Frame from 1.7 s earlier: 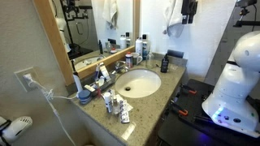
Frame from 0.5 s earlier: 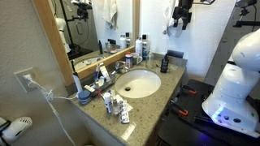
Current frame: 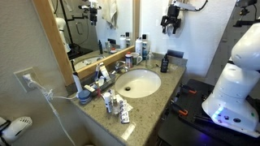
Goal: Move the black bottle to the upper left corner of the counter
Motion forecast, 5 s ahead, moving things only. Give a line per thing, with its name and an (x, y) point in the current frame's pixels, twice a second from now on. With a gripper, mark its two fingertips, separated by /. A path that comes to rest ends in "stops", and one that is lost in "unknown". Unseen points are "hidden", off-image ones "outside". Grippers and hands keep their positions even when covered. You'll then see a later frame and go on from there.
black bottle: (165, 64) (165, 64) (165, 64) (165, 64) (165, 64) (165, 64) (164, 63) (163, 61) (161, 59) (153, 59) (143, 60)
gripper: (173, 34)/(164, 33) (172, 41)/(162, 40) (171, 46)/(161, 45) (172, 52)/(162, 52) (172, 56)/(162, 56) (171, 57)/(162, 57) (168, 58)/(165, 58) (168, 58)/(165, 57) (165, 52)/(161, 53) (157, 49)/(153, 50) (144, 50)/(141, 51)

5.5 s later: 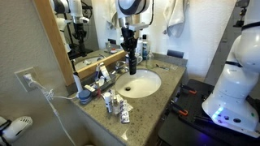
black bottle: (132, 64) (121, 71) (109, 74) (100, 72) (93, 71) (91, 73) (91, 75) (88, 76) (87, 76) (90, 77) (90, 77)
gripper: (133, 55)/(130, 56) (121, 62)/(118, 64) (109, 64)/(106, 66) (99, 61)/(97, 63) (92, 62)/(90, 64) (91, 63)/(89, 65) (91, 64)/(88, 66) (88, 67)/(86, 69) (87, 67)/(84, 69) (89, 68)/(87, 70) (91, 66)/(87, 70)

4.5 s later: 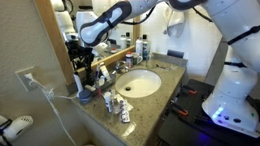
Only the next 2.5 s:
gripper: (89, 68)/(87, 70) (91, 66)/(87, 70) (93, 64)/(87, 71) (94, 64)/(88, 70) (98, 58)/(91, 64) (108, 49)/(101, 53)

